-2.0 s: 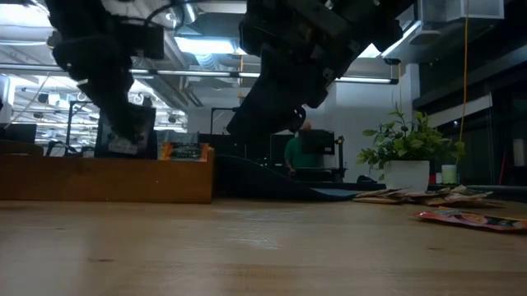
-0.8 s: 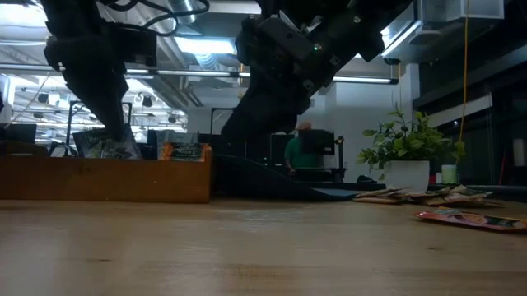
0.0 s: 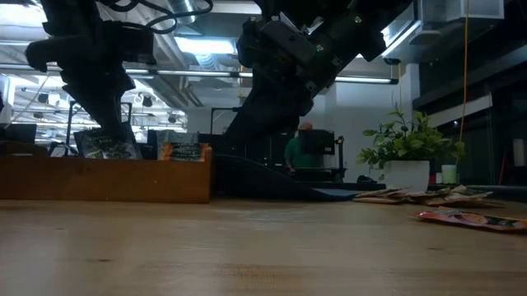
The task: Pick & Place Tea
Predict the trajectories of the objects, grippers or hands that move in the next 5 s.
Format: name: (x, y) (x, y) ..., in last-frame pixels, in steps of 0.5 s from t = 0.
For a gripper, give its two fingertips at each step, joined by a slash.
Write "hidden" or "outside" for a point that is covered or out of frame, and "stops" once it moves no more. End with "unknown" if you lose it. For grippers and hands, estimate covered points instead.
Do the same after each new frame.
dark blue tea packet: (110, 156) (121, 146) (121, 148) (124, 146) (128, 161) (129, 167) stops
orange peach tea packet: (476, 220) (476, 220) (476, 220) (476, 220) (476, 220) (476, 220) (476, 220) (476, 220) (461, 220) (415, 221) (336, 222)
robot's left gripper: (117, 138)/(117, 138) (131, 122)/(131, 122) (126, 130)/(126, 130) (131, 129)/(130, 129) (142, 127)/(138, 127) (154, 96)/(148, 91) (170, 72)/(170, 72) (208, 107)/(208, 107) (215, 111)/(215, 111) (225, 100)/(225, 100) (232, 90)/(232, 90)
robot's right gripper: (228, 139)/(232, 146) (228, 139)/(231, 146) (227, 139)/(231, 146) (226, 138)/(230, 145) (226, 138)/(230, 145) (233, 144)/(239, 153) (296, 102)/(300, 122) (442, 107)/(442, 108) (475, 195)/(475, 195) (447, 236)/(447, 236) (291, 179)/(291, 179)

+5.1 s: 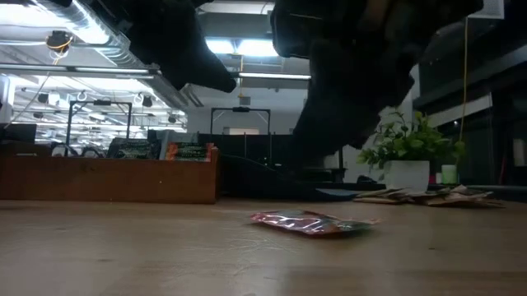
orange peach tea packet: (312, 222) (312, 222) (314, 222) (321, 215) (321, 216) (321, 217) (322, 214) (323, 210) (324, 207) (324, 203) (316, 195)
robot's left gripper: (233, 87)/(233, 87) (241, 96)/(241, 96) (269, 192)/(269, 192) (270, 218)/(270, 218) (277, 216)/(277, 216) (277, 216)/(277, 216) (277, 217)/(277, 217) (278, 216)/(278, 216) (274, 207)/(274, 207) (278, 163)/(280, 160) (261, 131)/(263, 121)
robot's right gripper: (286, 168)/(287, 169) (349, 143)/(349, 144) (418, 170)/(414, 170) (428, 208)/(406, 198) (387, 205)/(377, 199) (380, 216)/(385, 223) (348, 202)/(355, 213) (346, 200)/(348, 207) (350, 206)/(350, 206) (340, 201)/(340, 201) (342, 199)/(342, 199)

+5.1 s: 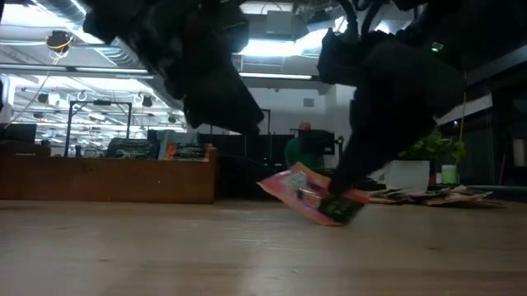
orange peach tea packet: (315, 193) (266, 146) (255, 145) (244, 140) (233, 132) (225, 127) (210, 51) (194, 5) hidden (183, 7) (188, 23)
robot's left gripper: (256, 131)/(259, 119) (241, 117)/(246, 101) (239, 117)/(237, 102) (238, 117)/(236, 104) (234, 114)/(234, 113) (224, 112)/(224, 111) (203, 43)/(203, 42) outside outside outside (184, 24)/(176, 5)
robot's right gripper: (332, 192)/(332, 192) (286, 133)/(286, 133) (279, 135)/(279, 135) (259, 123)/(259, 123) (253, 120)/(253, 120) (268, 140)/(274, 141) (215, 80)/(229, 93) (185, 5)/(197, 28) outside outside (200, 54)/(201, 55)

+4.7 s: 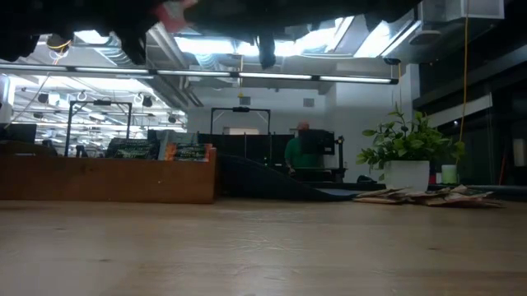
orange peach tea packet: (183, 7) (191, 33) (199, 59) (201, 66) (200, 65) (196, 74) (189, 91) (181, 117) (181, 128) (181, 138) (183, 144)
robot's left gripper: outside (193, 48)/(186, 28) (203, 42)/(198, 18) (221, 56)/(217, 35) (220, 37)/(219, 32) (213, 56)/(213, 56) (196, 58)/(196, 58) (185, 88)/(185, 88) (188, 105)/(188, 105) (177, 108)/(177, 108) (185, 117)/(185, 117)
robot's right gripper: (187, 16)/(187, 17) (224, 86)/(224, 87) (225, 93)/(225, 94) (216, 80)/(216, 81) (215, 78)/(215, 79) (219, 84)/(221, 90) (246, 126)/(250, 133) (246, 127)/(251, 133) (246, 127)/(251, 133) (245, 126)/(249, 132) (241, 122)/(246, 128)

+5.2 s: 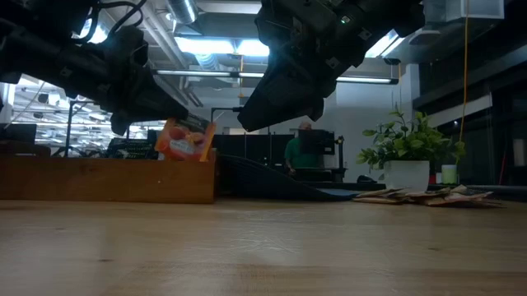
orange peach tea packet: (185, 144) (184, 171) stops
tan cinnamon apple tea packet: (447, 195) (447, 195) (447, 195) (447, 195) (443, 195) (422, 193) (388, 185) (423, 203) (455, 219) stops
shiny dark foil tea packet: (418, 197) (418, 197) (418, 197) (418, 197) (418, 198) (411, 200) (383, 204) (356, 211) (331, 217) stops
tan tea packet: (464, 200) (464, 200) (464, 200) (464, 200) (459, 200) (434, 198) (398, 192) (420, 204) (441, 216) stops
robot's left gripper: (186, 115)/(187, 114) (191, 103)/(193, 93) (210, 62)/(205, 49) (224, 62)/(222, 52) (254, 52)/(254, 43) (255, 46)/(255, 36) (255, 47)/(255, 37) (253, 43)/(252, 31) (270, 78)/(270, 74) (291, 128)/(291, 128) (291, 128)/(291, 128)
robot's right gripper: (241, 122)/(246, 128) (241, 122)/(246, 128) (261, 92)/(264, 100) (373, 94)/(377, 96) (435, 154)/(436, 153) (433, 205)/(433, 205) (391, 211)/(391, 211) (360, 45)/(359, 47) (373, 147)/(373, 148) (441, 171)/(441, 171) (464, 148)/(457, 154)

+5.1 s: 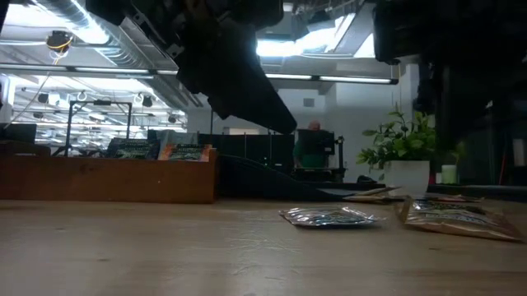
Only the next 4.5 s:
tan cinnamon apple tea packet: (455, 219) (455, 219) (455, 219) (457, 219) (454, 217) (447, 215) (422, 204) (351, 159) (331, 128) (321, 118)
robot's left gripper: (291, 128)/(291, 128) (289, 141)/(289, 141) (289, 141)/(289, 141) (289, 141)/(289, 141) (289, 141)/(289, 141) (290, 141)/(290, 141) (303, 87)/(306, 81) (305, 94)/(308, 73) (307, 88)/(310, 71) (306, 83)/(308, 65)
robot's right gripper: (450, 144)/(444, 153) (478, 177)/(469, 186) (490, 195)/(480, 202) (488, 224)/(478, 228) (483, 228)/(481, 229) (478, 227)/(478, 227) (456, 191)/(456, 191) (369, 114)/(369, 114) (361, 92)/(361, 92) (354, 85)/(354, 85)

